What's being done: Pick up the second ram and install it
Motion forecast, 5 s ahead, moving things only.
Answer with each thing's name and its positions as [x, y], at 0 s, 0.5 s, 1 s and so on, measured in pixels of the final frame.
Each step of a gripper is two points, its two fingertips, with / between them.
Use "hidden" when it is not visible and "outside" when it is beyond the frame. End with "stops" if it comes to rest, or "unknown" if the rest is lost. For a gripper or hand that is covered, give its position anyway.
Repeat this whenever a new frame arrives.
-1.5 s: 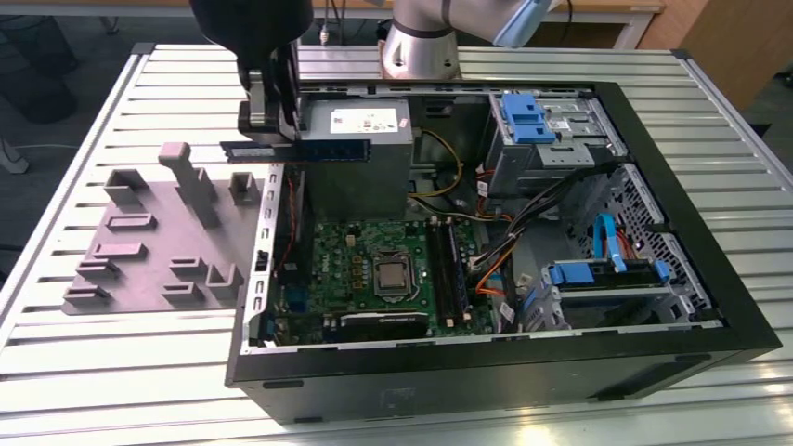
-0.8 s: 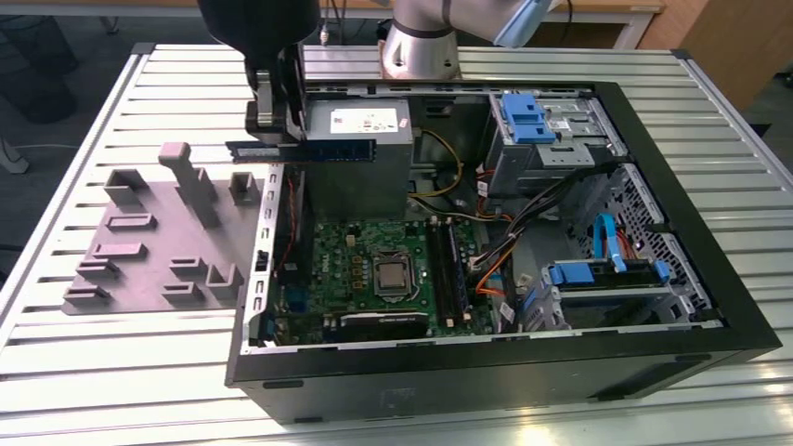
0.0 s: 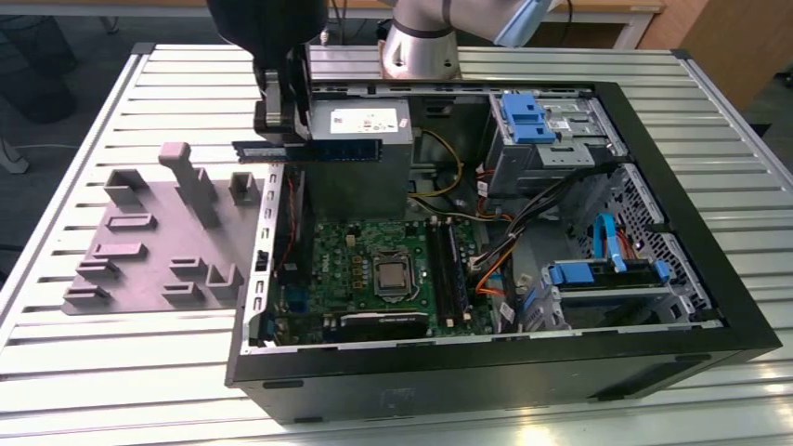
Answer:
blue RAM stick: [307, 151] [317, 151] [326, 150] [349, 150] [373, 150] [396, 150] [420, 150] [444, 151] [456, 152] [464, 152] [464, 152]
gripper: [301, 156]/[300, 159] [307, 156]/[306, 158] [320, 155]/[320, 158] [344, 155]/[343, 158] [367, 154]/[367, 157] [391, 154]/[392, 157] [415, 154]/[415, 157] [438, 155]/[438, 158] [452, 156]/[453, 159] stops

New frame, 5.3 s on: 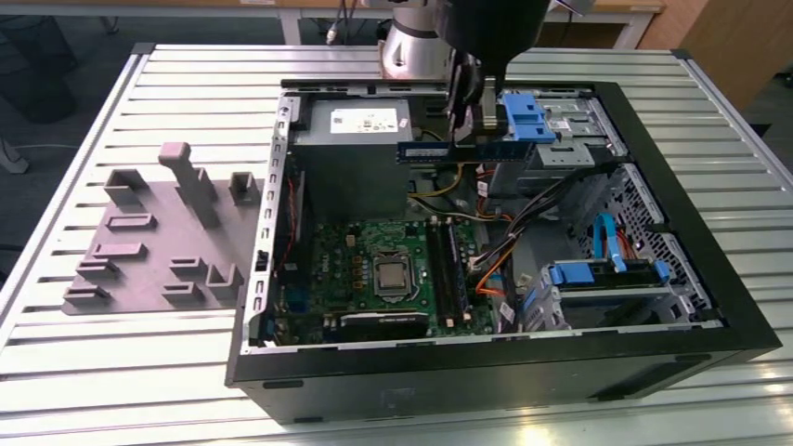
blue RAM stick: [465, 151] [465, 153] [465, 154] [465, 156] [466, 158] [466, 160] [466, 162] [466, 164] [466, 166] stops

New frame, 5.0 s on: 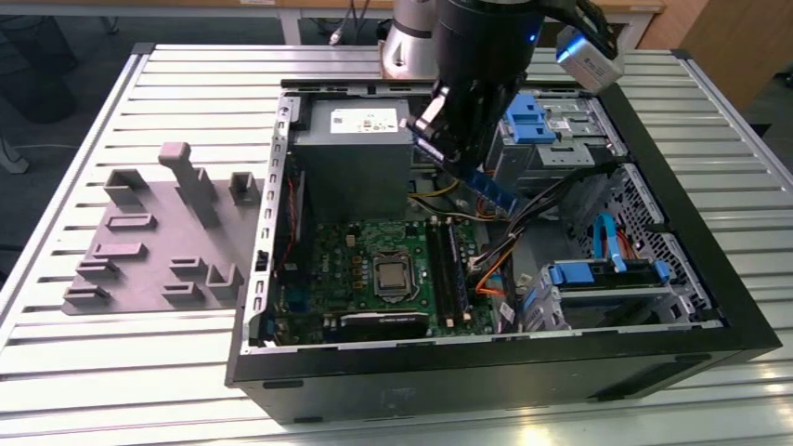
blue RAM stick: [466, 171] [465, 173] [465, 175] [464, 177] [463, 178] [462, 180] [459, 181] [459, 184] [459, 188] [459, 193] [460, 198]
gripper: [454, 170]/[451, 172] [454, 172]/[451, 174] [454, 174]/[451, 175] [453, 176]/[450, 177] [453, 178]/[450, 179] [453, 179]/[450, 180] [453, 181]/[449, 181] [453, 182]/[449, 183] [452, 184]/[449, 184] [455, 188]/[451, 188] [456, 194]/[453, 194]

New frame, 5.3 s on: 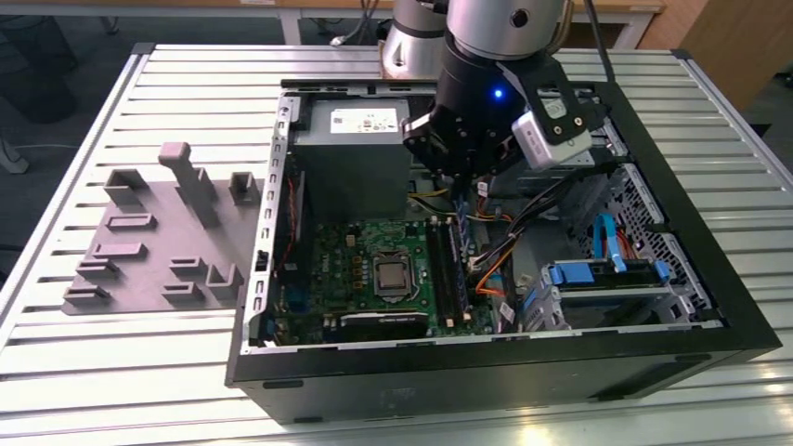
blue RAM stick: [460, 201] [460, 201] [460, 201] [460, 201] [460, 202] [458, 206] [455, 212] [453, 218] [452, 223] [451, 227] [450, 231]
gripper: [456, 196]/[453, 196] [456, 196]/[453, 196] [456, 196]/[453, 196] [456, 196]/[453, 196] [456, 197]/[453, 197] [453, 201]/[449, 201] [451, 206]/[448, 205] [450, 211]/[447, 210] [449, 215]/[445, 215] [447, 220]/[444, 220] [446, 224]/[443, 224]

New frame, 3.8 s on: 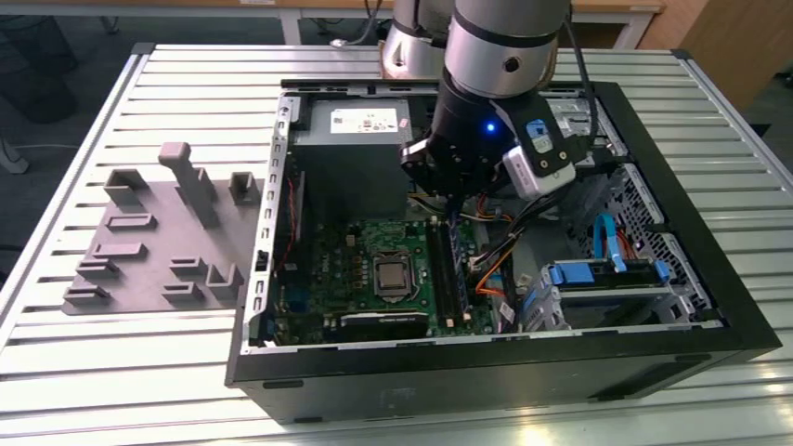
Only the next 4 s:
blue RAM stick: [452, 222] [451, 225] [451, 229] [450, 233] [449, 236] [449, 241] [449, 246] stops
gripper: [449, 213]/[446, 213] [448, 218]/[445, 218] [447, 222]/[444, 222] [445, 227]/[443, 227] [445, 227]/[442, 227] [444, 231]/[441, 231] [444, 236]/[441, 236] stops

